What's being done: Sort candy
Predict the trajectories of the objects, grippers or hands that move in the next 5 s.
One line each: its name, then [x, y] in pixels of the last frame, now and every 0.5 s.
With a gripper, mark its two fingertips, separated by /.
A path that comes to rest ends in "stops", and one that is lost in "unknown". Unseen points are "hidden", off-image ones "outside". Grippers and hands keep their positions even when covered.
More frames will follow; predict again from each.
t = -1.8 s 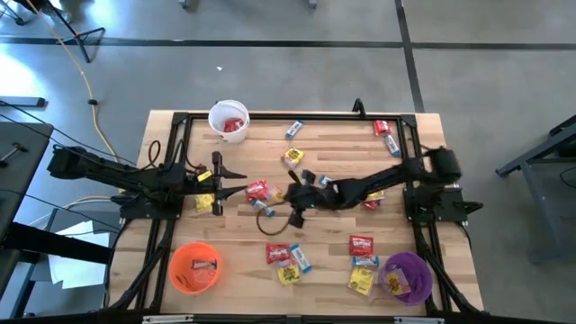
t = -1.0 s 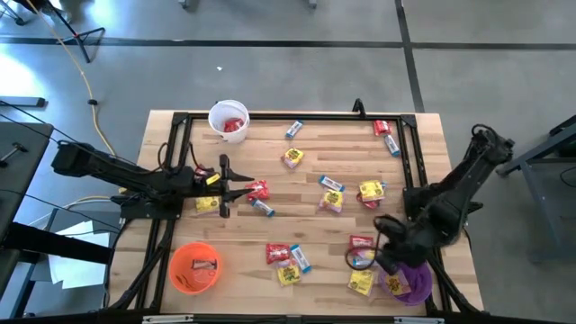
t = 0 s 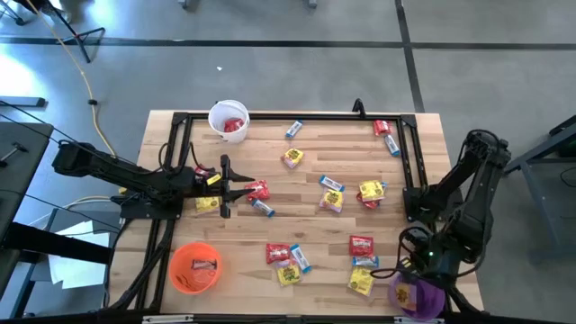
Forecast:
purple cup: [417, 294] [415, 294] [415, 291] [411, 283] [409, 279] stops
robot's left gripper: [255, 181]/[255, 189] [255, 181]/[255, 189] [255, 181]/[255, 189] [255, 181]/[255, 189] [257, 182]/[257, 190] [265, 188]/[265, 191] stops
robot's right gripper: [416, 266]/[416, 266] [426, 295]/[426, 295] [415, 282]/[415, 282] [408, 271]/[408, 271] [412, 274]/[416, 269] [381, 227]/[381, 226] [369, 190]/[372, 186] [361, 183]/[368, 176] [359, 186]/[365, 181] [357, 185]/[360, 181] [360, 197]/[368, 186]

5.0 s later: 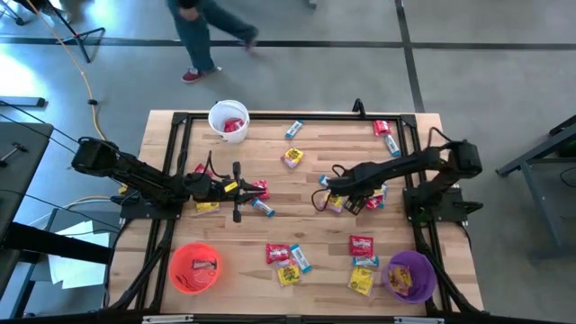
yellow candy packet: [371, 189] hidden hidden hidden hidden hidden hidden [401, 272] stops
robot's left gripper: [266, 191]/[266, 192] [266, 191]/[266, 193] [266, 191]/[266, 193] [266, 191]/[266, 193] [266, 191]/[266, 193] [266, 191]/[266, 193] [266, 191]/[266, 193] [266, 193]/[267, 194] [268, 206]/[268, 207] [270, 232]/[269, 233] [273, 245]/[269, 254]
robot's right gripper: [360, 197]/[368, 186] [363, 191]/[364, 190] [353, 192]/[353, 191] [367, 238]/[367, 238] [398, 273]/[398, 273] [409, 276]/[409, 276] [402, 277]/[408, 271] [367, 236]/[368, 234] [316, 235]/[316, 235] [304, 219]/[304, 219] [305, 219]/[305, 219]

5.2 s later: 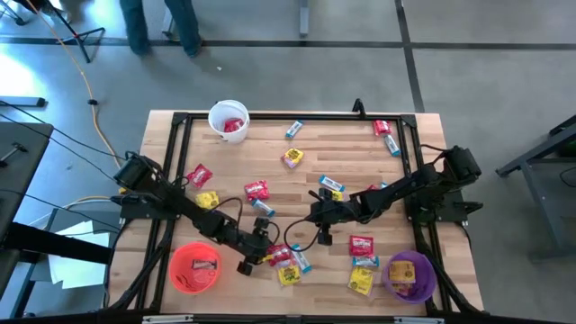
red candy packet: [277, 253] [278, 254] [277, 250] [272, 234] [257, 170] [235, 117] hidden hidden hidden [233, 124] [233, 124]
robot's left gripper: [274, 247]/[270, 259] [276, 243]/[272, 255] [274, 247]/[272, 251] [269, 230]/[269, 230] [251, 167]/[251, 167] [228, 118]/[228, 118] [224, 116]/[224, 116] [223, 112]/[226, 116] [240, 128]/[243, 134] [253, 186]/[253, 193] [265, 210]/[263, 216]
robot's right gripper: [305, 219]/[305, 219] [305, 219]/[305, 219] [305, 219]/[305, 219] [305, 219]/[305, 219] [305, 219]/[305, 219] [305, 219]/[305, 219] [305, 219]/[305, 219] [305, 219]/[305, 219] [304, 222]/[305, 219] [306, 224]/[306, 218] [323, 238]/[324, 232]

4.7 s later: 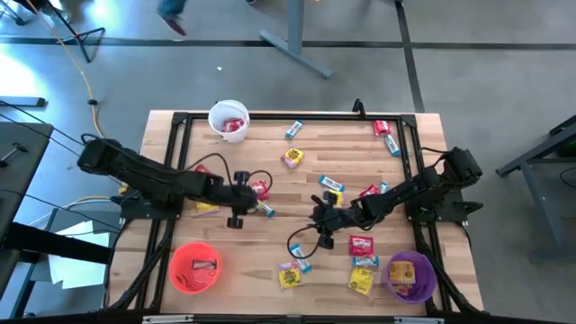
blue and white candy bar: [365, 261] hidden hidden hidden hidden hidden [337, 248] [330, 248] [324, 246] [307, 241] [291, 237]
robot's left gripper: [256, 199]/[255, 206] [273, 212]/[272, 218] [275, 213]/[274, 219] [273, 213]/[273, 219] [274, 212]/[274, 219] [274, 211]/[274, 218] [274, 213]/[274, 220] [274, 214]/[274, 220] [275, 220]/[273, 226] [280, 230]/[278, 239] [282, 230]/[279, 242]
robot's right gripper: [309, 225]/[309, 219] [339, 249]/[340, 242] [362, 262]/[363, 255] [361, 263]/[362, 258] [358, 256]/[358, 256] [336, 243]/[336, 243] [334, 245]/[335, 243] [337, 252]/[338, 238] [331, 242]/[332, 241] [310, 240]/[310, 240] [296, 237]/[296, 237]

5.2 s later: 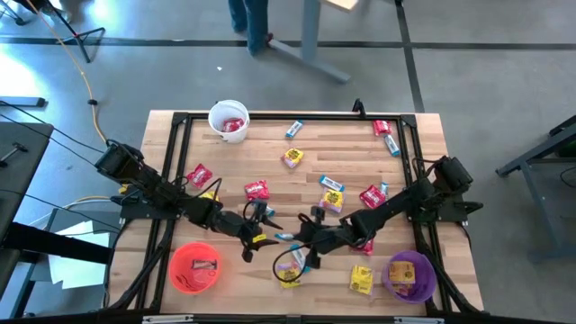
blue and white candy bar: [287, 237] [286, 237] [270, 242] [239, 252] hidden hidden hidden [209, 266] stops
robot's left gripper: [282, 230]/[279, 242] [282, 236]/[281, 241] [272, 241]/[272, 241] [233, 260]/[233, 260] [203, 249]/[203, 249] [201, 255]/[201, 256] [204, 249]/[202, 256] [236, 230]/[236, 231] [253, 219]/[253, 219] [267, 211]/[267, 211] [268, 203]/[268, 204]
robot's right gripper: [294, 237]/[294, 237] [291, 236]/[291, 236] [289, 238]/[290, 230] [290, 230]/[290, 229] [292, 229]/[292, 229] [293, 229]/[293, 229] [295, 230]/[295, 230] [299, 225]/[299, 225] [300, 222]/[300, 222] [336, 209]/[336, 209] [363, 206]/[368, 197]

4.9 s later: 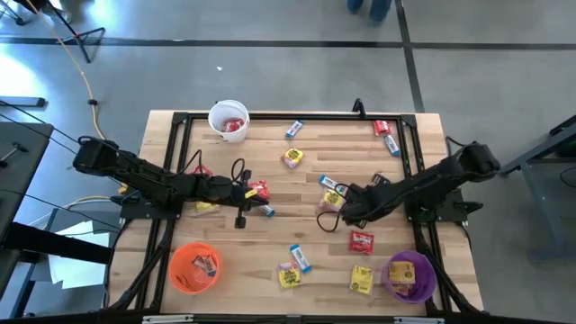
red candy packet: hidden hidden [366, 194] [346, 204] [320, 209] [299, 212] [295, 208] [270, 172] [236, 126] stops
robot's left gripper: [269, 203]/[269, 203] [268, 204]/[268, 204] [268, 204]/[268, 204] [274, 207]/[274, 207] [286, 204]/[285, 211] [297, 203]/[296, 214] [297, 211]/[297, 211] [275, 173]/[275, 173] [227, 113]/[227, 113] stops
robot's right gripper: [362, 201]/[365, 196] [374, 206]/[377, 194] [377, 195]/[377, 194] [344, 202]/[344, 202] [312, 209]/[312, 209] [307, 212]/[307, 212] [305, 213]/[306, 212] [308, 212]/[312, 200] [312, 207]/[312, 206] stops

